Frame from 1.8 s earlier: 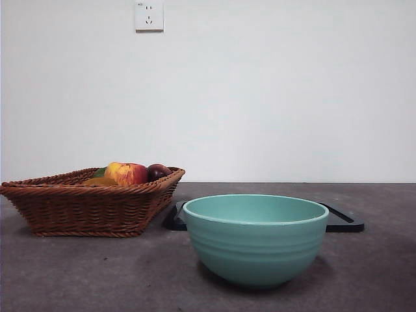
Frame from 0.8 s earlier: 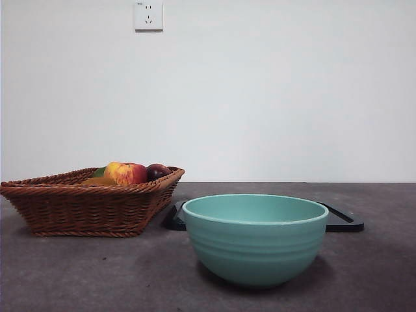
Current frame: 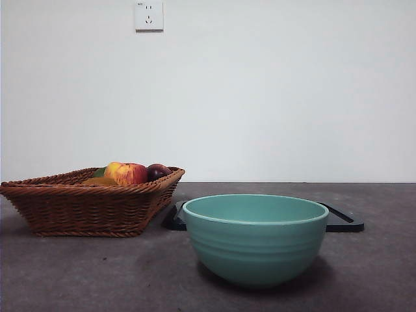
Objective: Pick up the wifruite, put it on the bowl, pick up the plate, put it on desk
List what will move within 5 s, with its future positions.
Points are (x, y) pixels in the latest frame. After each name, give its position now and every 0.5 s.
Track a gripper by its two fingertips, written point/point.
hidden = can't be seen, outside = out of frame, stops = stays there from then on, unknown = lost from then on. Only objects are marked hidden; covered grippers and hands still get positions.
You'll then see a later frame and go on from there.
brown kiwi fruit: (99, 193) (99, 193) (99, 193) (99, 193) (99, 193) (99, 193) (99, 193) (99, 193) (101, 163) (186, 116) (236, 167)
left gripper: outside outside outside outside (0, 72)/(8, 48) (36, 100)/(77, 82) (65, 164)/(115, 157) (80, 188)/(116, 186) (84, 155)/(121, 157) (162, 106)/(210, 100) (213, 157)/(264, 160)

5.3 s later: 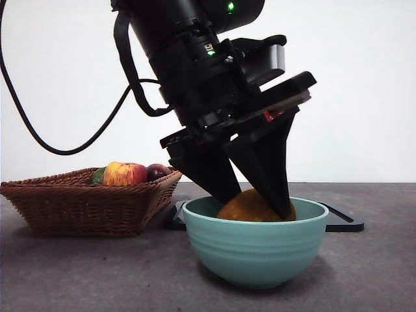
brown kiwi fruit: (256, 216) (264, 236) (266, 237) (266, 237) (266, 237) (266, 237) (266, 237) (266, 237) hidden hidden (257, 182)
teal bowl: (255, 239) (255, 239) (255, 239) (255, 239) (255, 239) (255, 239) (255, 239) (256, 238) (257, 198) (255, 161) (250, 184)
left gripper: (235, 205)/(286, 217) (242, 196)/(289, 194) (242, 91)/(287, 68) outside (48, 27)/(74, 0) stops
right gripper: outside outside outside outside outside (334, 64)/(370, 111) (293, 192)/(324, 200) (286, 213)/(300, 216) (287, 179)/(296, 181) (283, 145)/(290, 147) (275, 168)/(281, 169)

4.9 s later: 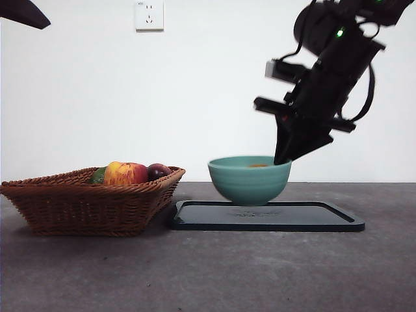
brown kiwi fruit: (257, 177) (257, 194) hidden hidden hidden hidden hidden hidden hidden hidden hidden
teal bowl: (250, 179) (250, 196) stops
left gripper: (47, 27)/(72, 0) (47, 27)/(72, 0) (47, 27)/(72, 0) (47, 27)/(72, 0) (47, 27)/(72, 0) (47, 27)/(72, 0) (47, 27)/(72, 0) (47, 27)/(72, 0) (71, 20)/(94, 0) (134, 37)/(156, 24) (206, 103)/(230, 93)
right gripper: (276, 163)/(281, 164) (275, 181)/(282, 181) (272, 175)/(288, 176) (282, 108)/(300, 113) (323, 30)/(344, 41) (366, 11)/(386, 33) (392, 8)/(408, 36) (397, 9)/(413, 36) (396, 9)/(413, 36) (398, 10)/(413, 37) (402, 12)/(415, 39)

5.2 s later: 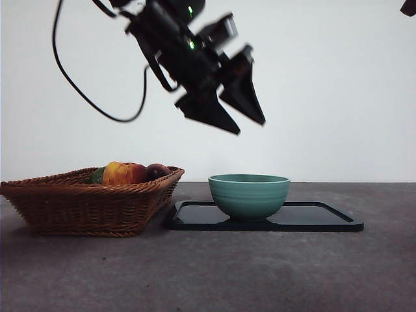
brown kiwi fruit: hidden hidden hidden hidden hidden (257, 169) (170, 8) (88, 60) (96, 166) (97, 194) (98, 196)
left gripper: (238, 133)/(263, 123) (248, 176)/(272, 174) (252, 189)/(271, 187) (253, 192)/(270, 190) (252, 202)/(270, 200) (252, 167)/(272, 168) outside (66, 49)/(106, 51) (80, 157)/(116, 155) (77, 183)/(121, 181) (68, 112)/(105, 95)

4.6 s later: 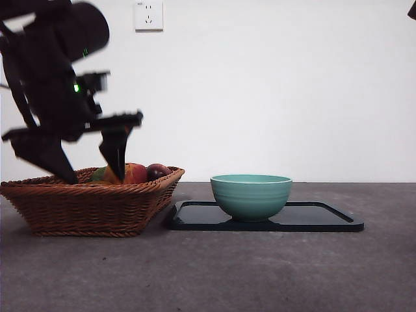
teal bowl: (252, 197) (252, 197) (252, 197) (252, 197) (252, 197) (252, 197) (252, 197) (254, 152) (274, 62) (278, 127) (270, 210)
left gripper: (75, 183)/(122, 181) (66, 91)/(100, 70) (60, 33)/(85, 0) (59, 34)/(84, 0) stops
right gripper: (410, 17)/(415, 44) (407, 19)/(415, 46) (403, 19)/(415, 45) (367, 11)/(395, 38) (303, 69)/(335, 86) (272, 143)/(303, 153) (275, 178)/(290, 181) (282, 142)/(290, 144) (308, 55)/(318, 57) (311, 111)/(322, 113) (303, 192)/(315, 192)

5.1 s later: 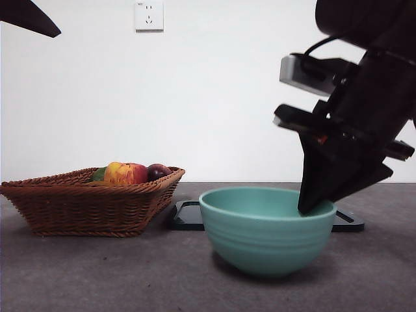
left gripper: (57, 35)/(83, 0) (57, 35)/(83, 0) (57, 35)/(83, 0) (57, 35)/(83, 0) (64, 19)/(78, 0) (68, 10)/(73, 2) outside outside outside outside outside
right gripper: (302, 212)/(313, 212) (289, 211)/(323, 211) (302, 79)/(331, 92) (371, 21)/(395, 55) (377, 26)/(393, 49) (381, 35)/(386, 41) stops

